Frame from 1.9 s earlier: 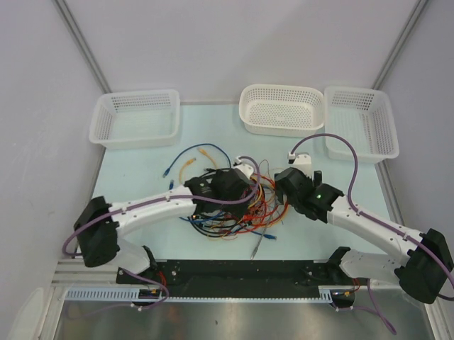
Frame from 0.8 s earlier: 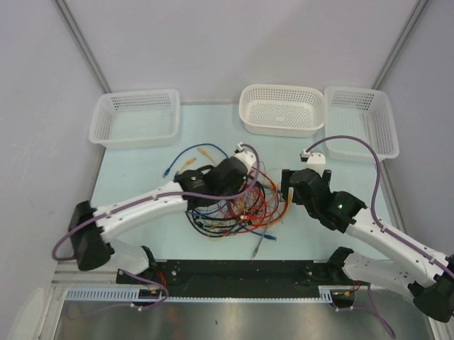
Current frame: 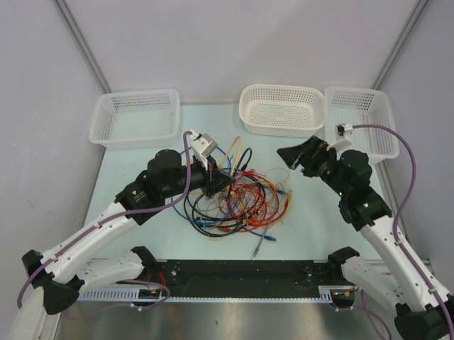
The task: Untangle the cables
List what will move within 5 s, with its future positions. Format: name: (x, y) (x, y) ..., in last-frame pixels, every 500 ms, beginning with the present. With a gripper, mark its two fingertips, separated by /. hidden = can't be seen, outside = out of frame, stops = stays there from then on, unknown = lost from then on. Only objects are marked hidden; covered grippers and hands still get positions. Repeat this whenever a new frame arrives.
short black cable: (250, 174) (251, 175) (251, 176) (251, 175) (251, 175) (247, 169) (261, 166) (301, 150) (348, 119) (366, 119) (358, 126)
yellow network cable: (231, 160) (234, 161) (235, 163) (235, 163) (234, 163) (232, 162) (238, 170) (245, 178) stops
thin blue wire: (245, 191) (245, 191) (245, 191) (245, 191) (245, 191) (245, 191) (250, 190) (255, 190) stops
robot's left gripper: (235, 178)/(235, 178) (239, 180)/(239, 180) (239, 183)/(239, 183) (238, 182)/(238, 182) (238, 181)/(238, 181) (238, 182)/(238, 182) (225, 173)/(235, 179) (208, 170)/(226, 172) (208, 178)/(225, 180) (210, 181)/(227, 182) (211, 183)/(227, 184)
robot's right gripper: (278, 150)/(294, 155) (247, 151)/(253, 154) (242, 155)/(245, 157) (241, 157)/(250, 160) (245, 158)/(252, 160) (239, 154)/(244, 156) (257, 152)/(257, 152) (301, 146)/(301, 146) (350, 105)/(350, 105) (365, 100)/(365, 100) (359, 72)/(373, 93)

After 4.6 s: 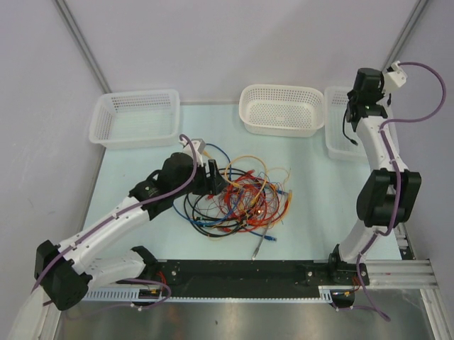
short black cable: (365, 118) (355, 129) stops
yellow network cable: (245, 178) (245, 178) (245, 178) (245, 179) (244, 178) (234, 163) (229, 158) (233, 170) (232, 169) (232, 171) (227, 170)
thin orange-red wire: (250, 205) (250, 205) (250, 205) (250, 205) (249, 204) (248, 198) (248, 195) (251, 199) (251, 200) (251, 201) (255, 204)
red network cable: (251, 201) (251, 201) (251, 201) (251, 201) (251, 200) (249, 195) (249, 192) (251, 195) stops
blue network cable: (203, 203) (203, 203) (203, 203) (203, 203) (202, 203) (193, 205) (187, 207) stops
thin blue wire: (257, 190) (257, 190) (257, 190) (257, 190) (257, 189) (259, 182) (261, 176) (264, 174) stops
robot's left gripper: (210, 182)/(227, 183) (211, 180)/(227, 182) (206, 181)/(223, 182) (208, 198)/(224, 198) (209, 200)/(224, 200) (204, 193)/(219, 193) (197, 171)/(213, 172) (204, 168)/(219, 170) (171, 155)/(190, 151) (208, 152)/(222, 163) (215, 158)/(215, 158)
robot's right gripper: (363, 93)/(363, 93) (348, 70)/(363, 91) (251, 134)/(275, 139) (248, 199)/(270, 198) (246, 197)/(263, 196) (251, 190)/(251, 190) (256, 176)/(256, 176) (255, 178)/(255, 178) (256, 179)/(256, 179) (254, 182)/(254, 182) (254, 183)/(254, 183)

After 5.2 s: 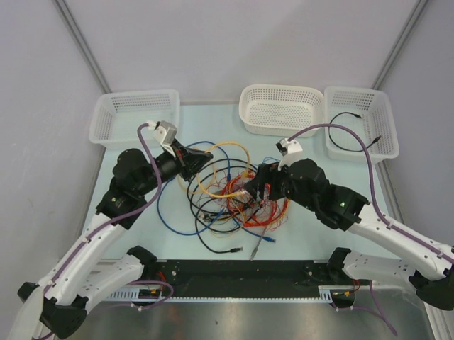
yellow network cable: (223, 169) (199, 136) (158, 111) (152, 117) (154, 124) (154, 124) (154, 124) (154, 124) (154, 124) hidden hidden
thin dark red wire: (230, 195) (227, 195) (227, 195) (227, 195) (227, 195) (227, 195) (227, 195) (227, 195) (219, 177) (215, 153) (217, 157)
robot's left gripper: (212, 154)/(212, 154) (186, 118)/(186, 118) (138, 105)/(138, 105) (128, 98)/(144, 80) (190, 146)/(210, 141) (195, 180)/(208, 178) (203, 189)/(217, 188) (210, 186)/(210, 186) (206, 158)/(206, 158) (195, 120)/(195, 120) (203, 136)/(203, 136)
robot's right gripper: (245, 185)/(265, 179) (257, 184)/(280, 179) (254, 187)/(278, 182) (256, 187)/(279, 181) (258, 186)/(281, 181) (258, 192)/(281, 188) (259, 195)/(283, 191) (261, 197)/(285, 193) (260, 195)/(282, 192) (256, 189)/(277, 185) (240, 171)/(258, 164)

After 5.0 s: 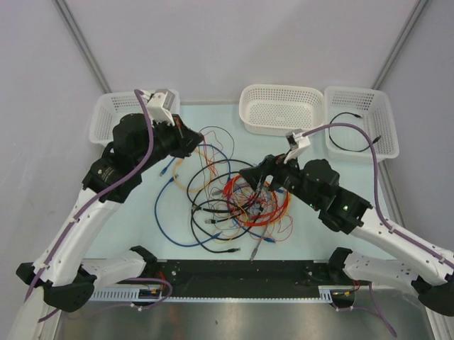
thin dark red wire: (217, 157) (220, 161) (223, 167) (226, 172) (249, 154) (258, 146) (258, 147) (251, 145) (212, 130) (196, 95) (197, 95)
robot's left gripper: (203, 136)/(203, 136) (204, 144)/(204, 144) (208, 151)/(208, 151) (215, 156)/(215, 156) (191, 155)/(215, 156) (204, 160)/(223, 168) (229, 165)/(243, 180) (237, 161)/(237, 161) (199, 80)/(199, 80) (186, 38)/(186, 38) (193, 42)/(193, 42)
robot's right gripper: (240, 171)/(258, 164) (222, 173)/(237, 164) (215, 171)/(230, 160) (214, 166)/(214, 166) (251, 135)/(251, 135) (269, 121)/(269, 121) (269, 124)/(269, 124) (274, 128)/(274, 128) (265, 151)/(289, 142) (241, 156)/(262, 144) (212, 155)/(221, 149)

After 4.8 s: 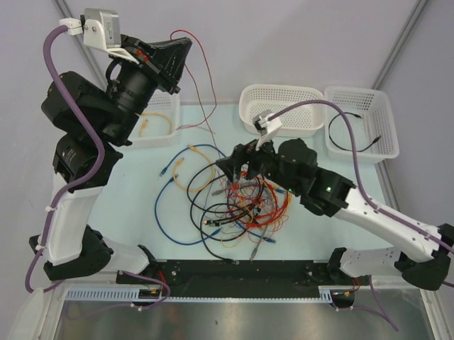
thin dark red wire: (196, 92) (198, 98) (199, 104) (213, 109) (237, 114) (260, 119) (267, 121) (260, 119) (274, 115) (294, 88) (290, 93)
robot's left gripper: (188, 38)/(188, 38) (195, 49)/(195, 49) (193, 62)/(193, 62) (196, 55)/(196, 55) (200, 74)/(200, 74) (174, 144)/(200, 141) (179, 163)/(202, 157) (185, 161)/(206, 165) (190, 155)/(209, 159) (191, 177)/(210, 178) (195, 182)/(216, 183)
robot's right gripper: (217, 161)/(237, 149) (217, 144)/(217, 144) (220, 143)/(238, 134) (211, 155)/(226, 146) (223, 142)/(223, 142) (287, 76)/(287, 76) (288, 67)/(288, 67) (284, 86)/(284, 86) (298, 80)/(298, 80) (308, 54)/(308, 54) (295, 53)/(297, 54)

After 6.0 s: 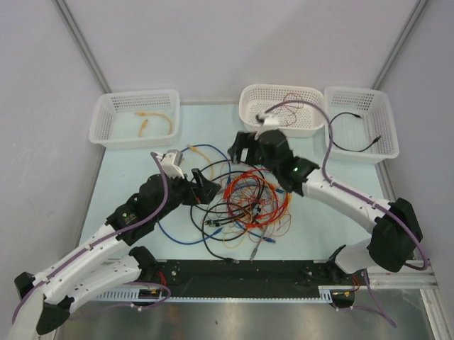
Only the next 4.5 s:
thin orange-red wire: (260, 209) (260, 209) (258, 210) (240, 207) (242, 208) (242, 208) (236, 194) (215, 148) (203, 117) (211, 122)
red network cable: (257, 198) (257, 199) (255, 201) (249, 208) (255, 210) (255, 210) (253, 206) (240, 197) (227, 192) (230, 193)
long black cable: (224, 208) (224, 208) (223, 208) (216, 210) (214, 210) (214, 210) (212, 209) (205, 208) (198, 207) (199, 207)
blue network cable: (196, 161) (196, 161) (196, 161) (194, 161) (190, 161) (186, 161) (184, 161) (179, 163) (175, 166) (175, 166)
grey network cable: (254, 218) (254, 219) (253, 221) (244, 229) (262, 223) (262, 222) (258, 220) (236, 210) (218, 203) (221, 204)
thin blue wire: (267, 174) (267, 174) (266, 176) (260, 189) (260, 193) (260, 193) (260, 193) (259, 195) stops
robot's left gripper: (199, 185)/(219, 185) (199, 193)/(219, 192) (195, 194)/(215, 193) (183, 180)/(204, 178) (181, 164)/(201, 165) (212, 162)/(230, 167) (231, 164)/(231, 164) (198, 79)/(198, 79) (193, 60)/(193, 60) (206, 72)/(206, 72)
robot's right gripper: (231, 150)/(252, 149) (240, 190)/(259, 187) (243, 195)/(243, 195) (232, 164)/(232, 164) (235, 157)/(235, 157) (236, 159)/(236, 159) (232, 164)/(242, 159) (249, 154)/(270, 147) (236, 150)/(254, 142) (213, 149)/(226, 141)

